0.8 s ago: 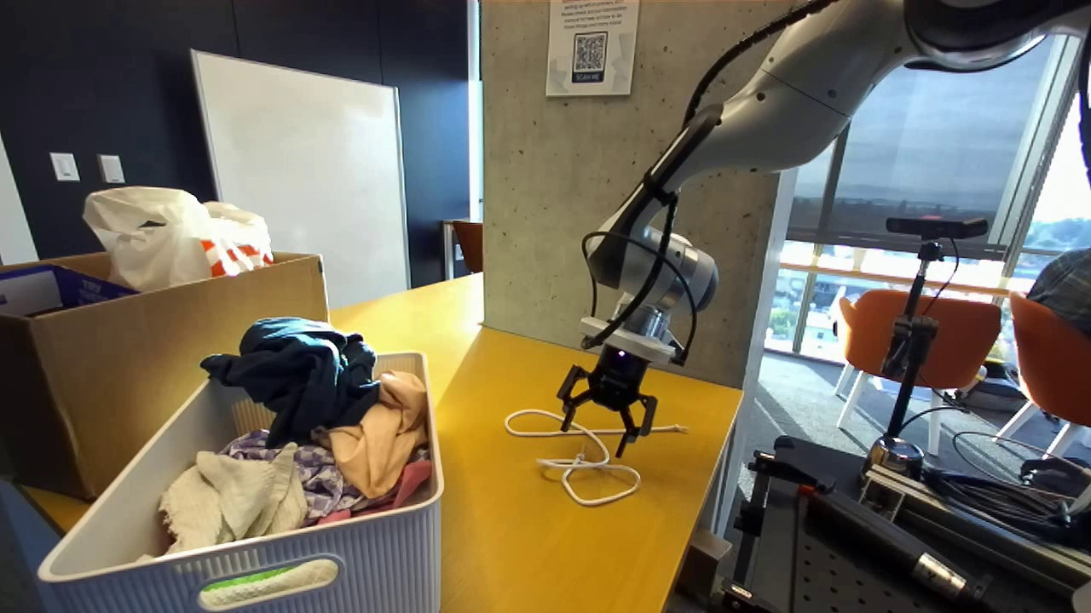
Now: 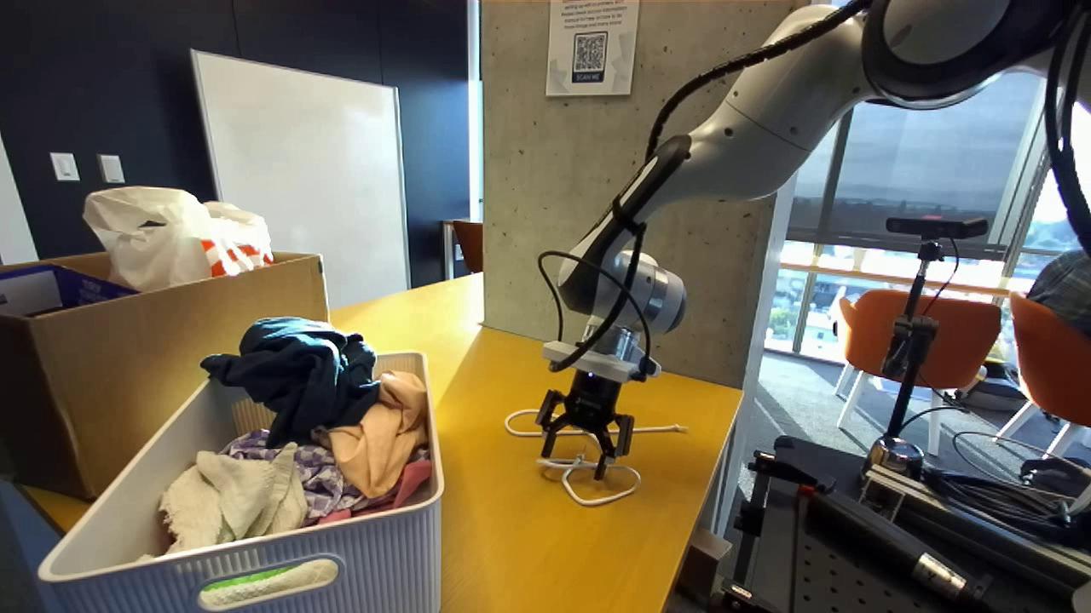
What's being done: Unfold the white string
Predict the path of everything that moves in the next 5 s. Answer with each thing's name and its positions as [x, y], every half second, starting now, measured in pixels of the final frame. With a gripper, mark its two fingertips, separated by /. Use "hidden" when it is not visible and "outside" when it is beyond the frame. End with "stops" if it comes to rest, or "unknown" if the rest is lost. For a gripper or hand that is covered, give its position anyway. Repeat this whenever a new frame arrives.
white string: [585, 453] [585, 453] [585, 449] [588, 433] [614, 404] [692, 375] [718, 359] [633, 372] [605, 385] [613, 408] [623, 457]
gripper: [597, 479]/[548, 459] [583, 484]/[557, 474] [570, 472]/[568, 471] [597, 412]/[595, 412] [650, 339]/[648, 338] [723, 283]/[722, 283] [720, 268]/[718, 267] [613, 253]/[611, 252] [585, 275]/[583, 274] [590, 301]/[588, 300] [613, 332]/[609, 329]

